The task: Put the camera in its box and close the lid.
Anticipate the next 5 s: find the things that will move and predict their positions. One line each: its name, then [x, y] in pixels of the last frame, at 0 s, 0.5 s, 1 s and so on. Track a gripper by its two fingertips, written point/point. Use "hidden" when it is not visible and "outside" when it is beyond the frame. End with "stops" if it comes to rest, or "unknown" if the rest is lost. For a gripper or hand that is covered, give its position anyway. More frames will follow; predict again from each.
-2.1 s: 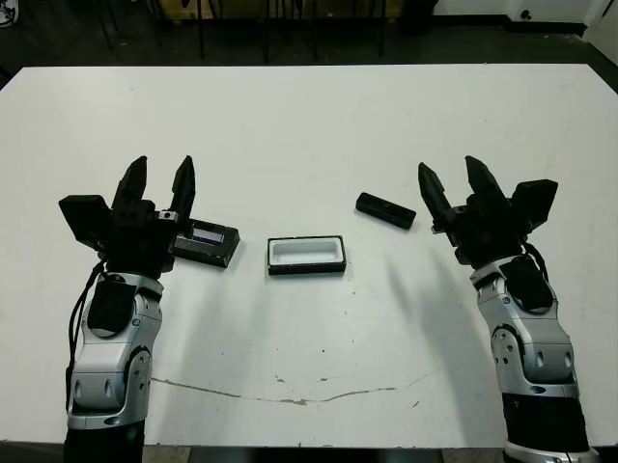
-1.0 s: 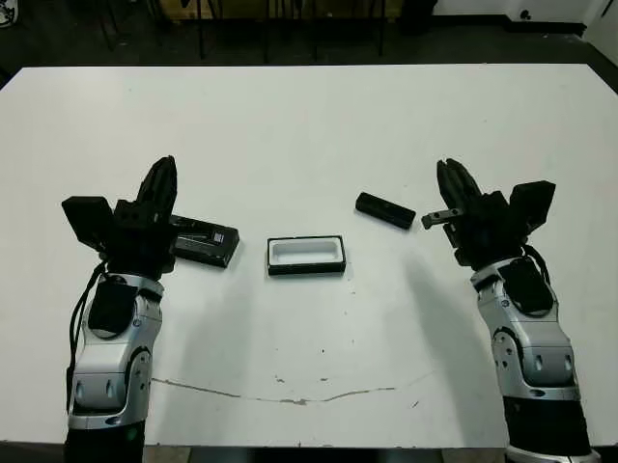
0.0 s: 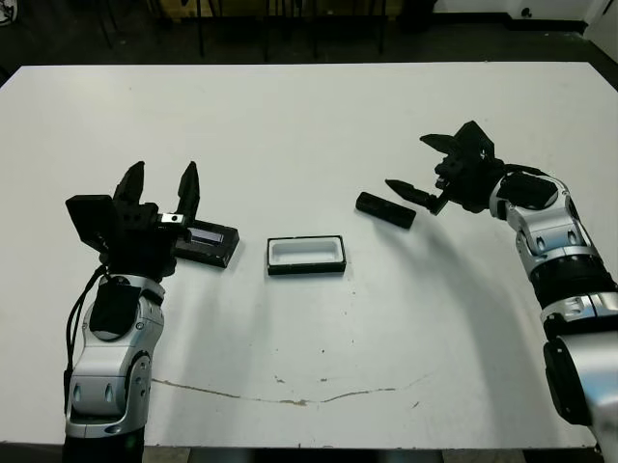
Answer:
black oblong camera: [385, 210] [385, 210] [385, 210] [385, 210] [385, 210] [386, 208] [390, 197] [359, 188] [325, 211] [314, 233] [311, 241]
right gripper: [385, 180]/[420, 138] [377, 205]/[409, 158] [378, 218]/[409, 174] [371, 225]/[400, 183] [374, 218]/[396, 190] [377, 214]/[387, 201] [381, 204]/[391, 188] [354, 198]/[360, 177] [323, 222]/[323, 198] [314, 243]/[312, 219] [312, 250]/[309, 228]

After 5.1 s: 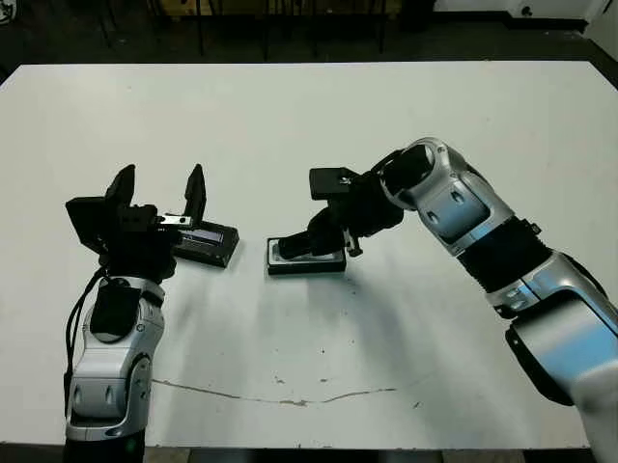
black box lid: [195, 240] [195, 240] [195, 240] [195, 240] [195, 240] [195, 240] [195, 240] [195, 240] [194, 242] [191, 244] [176, 256]
left gripper: [132, 164]/[199, 164] [141, 161]/[182, 158] [151, 163]/[174, 160] [160, 164]/[167, 162] [161, 163]/[167, 162] [162, 162]/[169, 161] [160, 62]/[168, 62] [226, 138]/[229, 144] [227, 199]/[228, 204] [217, 228]/[218, 233] [207, 249]/[207, 254]
right gripper: [312, 252]/[308, 230] [305, 256]/[301, 231] [309, 252]/[300, 222] [312, 249]/[299, 212] [338, 208]/[354, 161] [369, 165]/[415, 113] [401, 172]/[427, 150] [409, 165]/[416, 157] [406, 170]/[414, 162] [405, 176]/[413, 168] [407, 176]/[415, 168]

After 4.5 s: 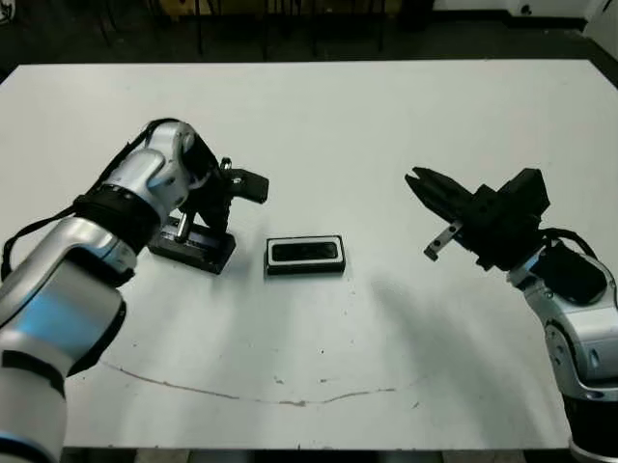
black box lid: [191, 244] [176, 256] [161, 268] [154, 269] [150, 268] [146, 269] [143, 270] [144, 270] [147, 269] stops
left gripper: [217, 228]/[218, 233] [207, 249]/[207, 254] [196, 270]/[195, 276] [213, 258]/[213, 264] [233, 218]/[236, 225] [203, 205]/[219, 209] [152, 218]/[200, 218] [106, 224]/[192, 219] [73, 249]/[156, 234] [82, 259]/[160, 243] [101, 263]/[175, 249]
right gripper: [405, 176]/[413, 168] [407, 176]/[415, 168] [409, 176]/[417, 168] [410, 176]/[418, 168] [410, 176]/[418, 168] [407, 181]/[415, 174] [403, 187]/[410, 180] [399, 191]/[405, 185] stops

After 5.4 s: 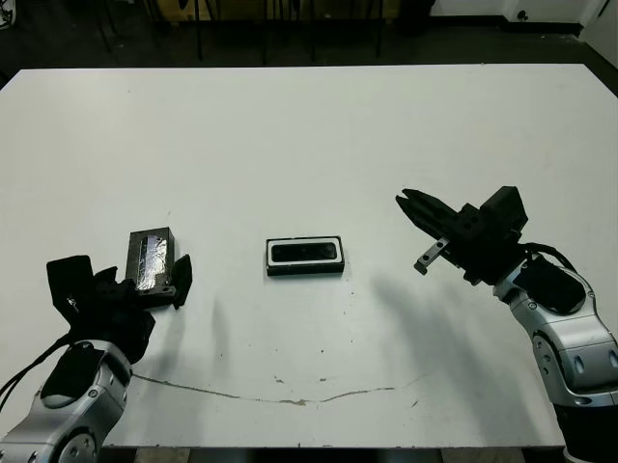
black box lid: [150, 268] [150, 268] [154, 267] [176, 254] [204, 207] [232, 160] [278, 193] [302, 217] [310, 228] [315, 237] [314, 242]
left gripper: [116, 267]/[187, 255] [122, 272]/[189, 259] [127, 280]/[183, 265] [148, 264]/[189, 261] [175, 203]/[207, 224] [203, 142]/[224, 187] [255, 169]/[264, 213] [280, 193]/[289, 233] [289, 204]/[297, 242] [294, 211]/[301, 250] [292, 218]/[299, 254]
right gripper: [396, 197]/[403, 190] [394, 197]/[402, 190] [395, 199]/[402, 192] [397, 200]/[404, 193] [403, 196]/[410, 189] [408, 192]/[416, 185] [427, 179]/[435, 174] [432, 173]/[441, 168] [431, 175]/[439, 170] stops

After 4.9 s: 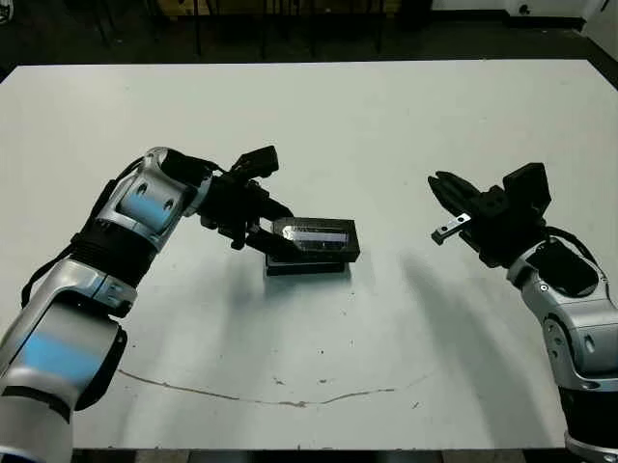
black box lid: [315, 240] [310, 248] [307, 250] [304, 252] stops
left gripper: [294, 216]/[300, 253] [288, 224]/[292, 259] [285, 225]/[289, 261] [281, 230]/[285, 267] [279, 234]/[288, 275] [280, 232]/[289, 278] [281, 230]/[290, 280] [247, 204]/[266, 249] [213, 178]/[242, 218] [248, 197]/[270, 223] [301, 227]/[311, 237]

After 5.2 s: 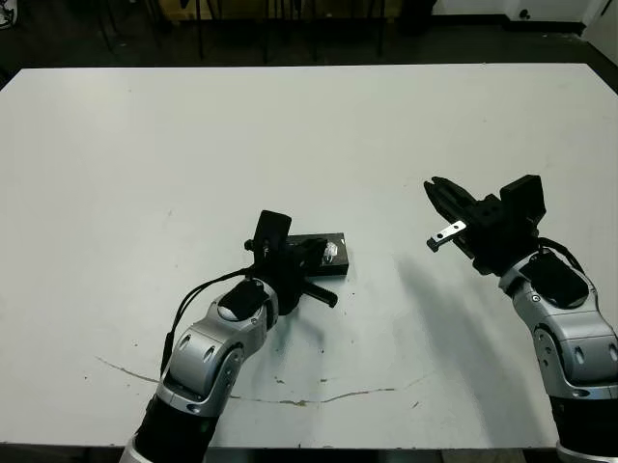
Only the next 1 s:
left gripper: [322, 239]/[327, 242] [271, 194]/[278, 196] [185, 117]/[193, 119]

